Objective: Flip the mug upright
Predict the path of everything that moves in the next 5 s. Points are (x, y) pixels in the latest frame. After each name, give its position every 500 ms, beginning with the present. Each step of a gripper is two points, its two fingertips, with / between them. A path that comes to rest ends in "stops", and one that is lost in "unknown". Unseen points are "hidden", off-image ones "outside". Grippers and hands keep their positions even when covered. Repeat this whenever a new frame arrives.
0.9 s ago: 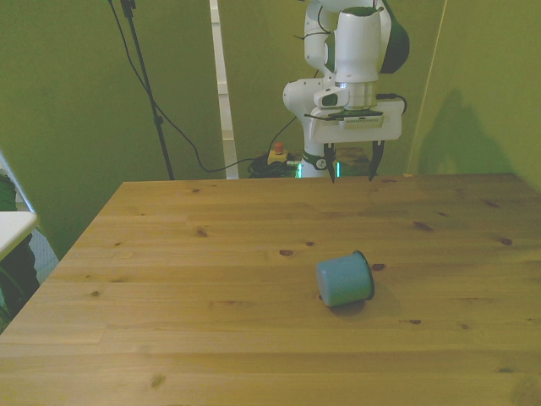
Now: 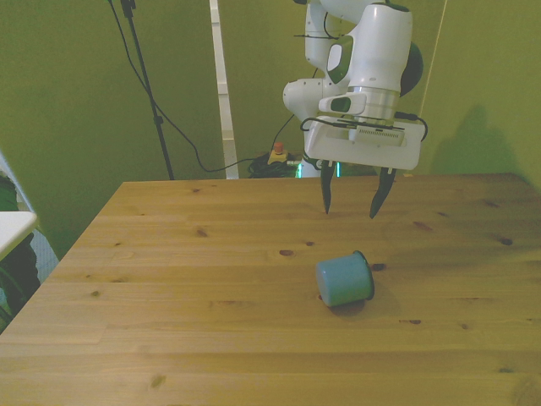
blue enamel mug: (345, 280) (345, 280) (345, 280) (345, 280) (345, 280) (345, 280) (345, 280) (344, 272) (344, 263) (357, 250) (372, 241)
gripper: (328, 210)/(369, 215) (334, 228)/(374, 237) (340, 236)/(376, 254) (332, 241)/(364, 266) (326, 242)/(355, 270) (319, 244)/(349, 274) (320, 252)/(341, 274) (324, 258)/(336, 270) (330, 254)/(330, 254) (335, 217)/(335, 217) (359, 243)/(359, 243)

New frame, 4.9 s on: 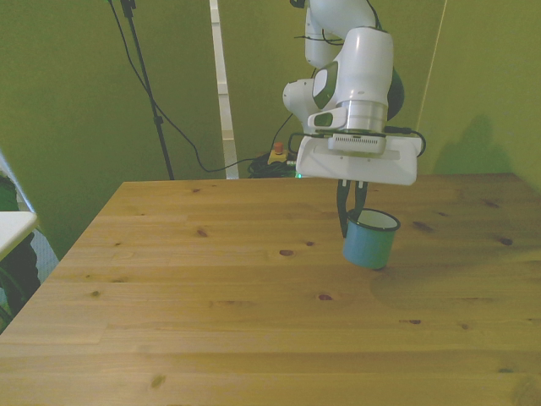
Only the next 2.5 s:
blue enamel mug: (370, 239) (379, 245) (373, 248) (369, 250) stops
gripper: (349, 237)/(349, 237) (354, 246)/(354, 246) (349, 249)/(349, 249) (347, 250)/(347, 250) (345, 245)/(355, 245) (354, 203)/(383, 201)

